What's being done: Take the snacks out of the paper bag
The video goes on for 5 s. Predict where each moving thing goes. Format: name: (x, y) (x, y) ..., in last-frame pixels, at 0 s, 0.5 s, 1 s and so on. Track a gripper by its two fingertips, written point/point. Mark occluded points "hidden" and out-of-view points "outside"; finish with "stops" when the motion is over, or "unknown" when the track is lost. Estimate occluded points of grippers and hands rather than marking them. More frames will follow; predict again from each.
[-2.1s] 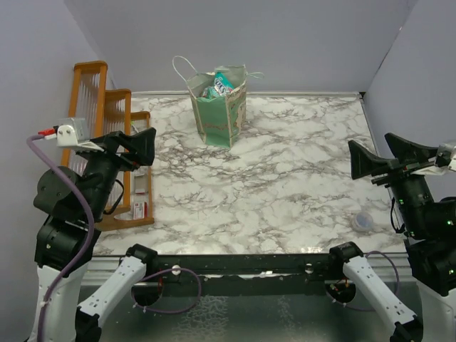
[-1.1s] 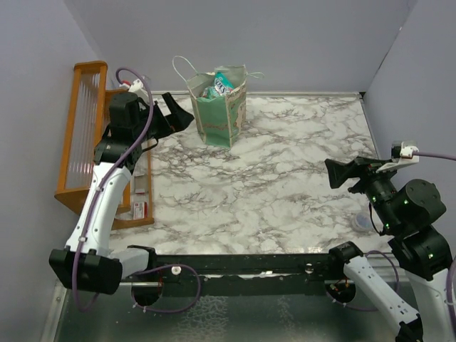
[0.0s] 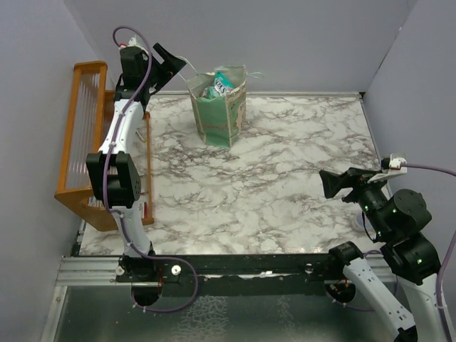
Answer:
green paper bag: (218, 108) (218, 108) (218, 108) (214, 114) (204, 130) (194, 145) (193, 146) (193, 146) (193, 146) (193, 146) (191, 150)
teal Fox's candy packet: (222, 88) (222, 88) (221, 88) (215, 96) (199, 117) (186, 135) (185, 137) (185, 137) (185, 137) (185, 137) (183, 143)
robot's left gripper: (171, 74)/(183, 61) (180, 75)/(184, 70) (185, 69)/(185, 69) (188, 83)/(188, 83) (186, 124)/(186, 124) (180, 145)/(182, 143) (173, 140)/(177, 138) (169, 137)/(172, 135) (173, 135)/(174, 134) (177, 140)/(177, 140) (177, 164)/(177, 164)
robot's right gripper: (322, 169)/(349, 167) (323, 170)/(350, 168) (323, 170)/(351, 167) (320, 172)/(346, 169) (313, 174)/(339, 171) (312, 173)/(337, 170) (312, 173)/(337, 170) (312, 173)/(337, 170) (312, 173)/(337, 170) (311, 173)/(336, 170) (287, 171)/(309, 165)

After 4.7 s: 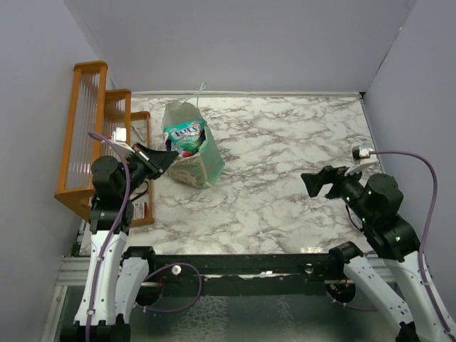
green paper bag: (193, 146) (188, 155) (187, 160) (186, 164) (186, 165) (187, 169) (193, 176) (209, 188) (206, 184) (190, 177) (186, 177)
teal Fox's candy packet: (185, 137) (181, 150) (179, 156) (178, 160) (178, 160) (179, 163) (188, 169) (213, 177) (213, 172) (200, 165) (196, 163)
purple Fox's candy packet: hidden hidden hidden hidden hidden hidden (178, 186) (192, 188) (191, 177) (181, 163) (180, 160)
robot's left gripper: (177, 151)/(177, 151) (174, 174)/(174, 174) (173, 187)/(173, 187) (171, 186)/(171, 186) (171, 186)/(171, 186) (169, 183)/(169, 183) (166, 170)/(166, 170) (170, 156)/(170, 156) (172, 134)/(172, 134) (179, 131)/(179, 131) (187, 132)/(187, 132)
robot's right gripper: (302, 174)/(327, 169) (269, 165)/(285, 158) (225, 147)/(233, 142) (196, 120)/(201, 117) (180, 121)/(184, 118) (177, 116)/(179, 115) (214, 138)/(214, 137) (254, 168)/(255, 167) (267, 175)/(284, 166) (246, 151)/(263, 143) (210, 155)/(225, 146)

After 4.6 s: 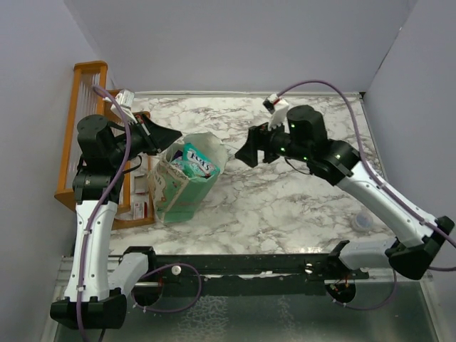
green paper bag: (187, 176) (185, 177) (184, 178) (187, 178) (194, 178) (202, 178) stops
teal Fox's candy packet: (197, 163) (196, 163) (195, 162) (208, 160) (242, 158) (276, 156) (306, 155) (336, 149) (340, 140) stops
purple Fox's candy packet: (179, 160) (180, 160) (181, 160) (190, 160) (199, 162) (209, 164) (213, 165) stops
robot's left gripper: (181, 132)/(181, 132) (188, 131)/(188, 131) (190, 132)/(190, 132) (200, 127)/(200, 127) (214, 138)/(214, 138) (213, 151)/(213, 151) (210, 154)/(210, 154) (209, 154)/(209, 154) (209, 154)/(209, 154) (208, 154)/(208, 154) (203, 158)/(203, 158)
robot's right gripper: (236, 155)/(253, 147) (206, 158)/(221, 149) (189, 175)/(202, 167) (202, 173)/(204, 172) (224, 160)/(224, 160) (281, 146)/(282, 146) (315, 161)/(316, 161) (345, 152)/(345, 153) (343, 134)/(345, 142) (329, 137)/(335, 147) (254, 154)/(263, 151)

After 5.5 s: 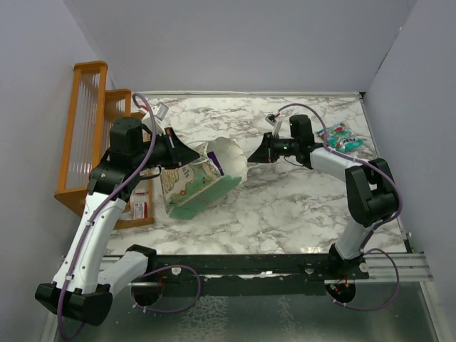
green paper bag: (203, 178) (204, 187) stops
purple Fox's candy packet: (212, 167) (212, 183) (209, 191) (207, 194) (207, 194) (207, 194) (206, 193) (209, 189) (233, 184) (268, 173) (282, 177)
robot's left gripper: (199, 154)/(199, 154) (201, 146)/(201, 146) (202, 147)/(202, 147) (201, 149)/(201, 149) (201, 149)/(201, 149) (201, 149)/(201, 149) (200, 149)/(200, 149) (198, 149)/(198, 149) (191, 148)/(191, 148) stops
robot's right gripper: (249, 160)/(249, 160) (252, 190)/(253, 190) (250, 202)/(254, 199) (246, 191)/(254, 182) (223, 195)/(231, 189) (213, 194)/(224, 190) (210, 195)/(214, 193) (215, 184)/(215, 184) (234, 180)/(235, 180) (270, 160)/(271, 159) (292, 169)/(293, 170)

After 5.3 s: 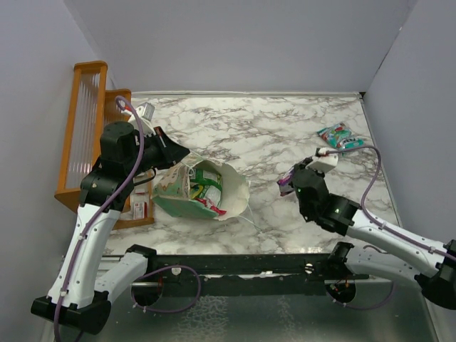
green paper bag: (202, 189) (202, 189) (202, 189) (202, 189) (202, 190) (202, 191) (200, 197) (198, 202) stops
purple Fox's candy packet: (290, 180) (298, 146) (309, 138) (317, 152) (321, 154) stops
small red snack packet: (212, 207) (212, 207) (212, 207) (212, 207) (212, 208) (211, 208) (203, 215) (198, 222) (198, 221) hidden (198, 217)
robot's left gripper: (188, 149)/(188, 149) (188, 150)/(188, 150) (188, 152)/(188, 152) (188, 153)/(188, 153) (188, 160)/(188, 160) (192, 174)/(192, 174) (190, 173)/(190, 173) (194, 170)/(194, 170) stops
robot's right gripper: (297, 164)/(298, 164) (299, 122)/(299, 122) (320, 139)/(321, 140) (334, 161)/(335, 162) (336, 149)/(346, 160) (270, 163)/(280, 159) (242, 202)/(247, 186) (211, 231)/(211, 209) (199, 229)/(199, 209) (191, 233)/(187, 213) (192, 225)/(191, 219)

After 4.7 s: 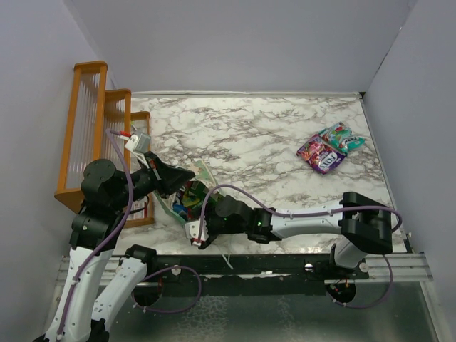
small red snack packet: hidden (198, 217) (207, 210) (231, 198) (275, 161) (289, 137) (297, 122) (303, 118) stops
robot's right gripper: (192, 233)/(188, 215) (192, 221)/(192, 219) (203, 208)/(204, 207) (232, 203)/(232, 201) (271, 157)/(273, 157) (294, 133)/(295, 133) (307, 108)/(307, 109) (310, 116)/(318, 119) (313, 112)/(325, 117) (259, 166)/(269, 161) (240, 213)/(242, 190)

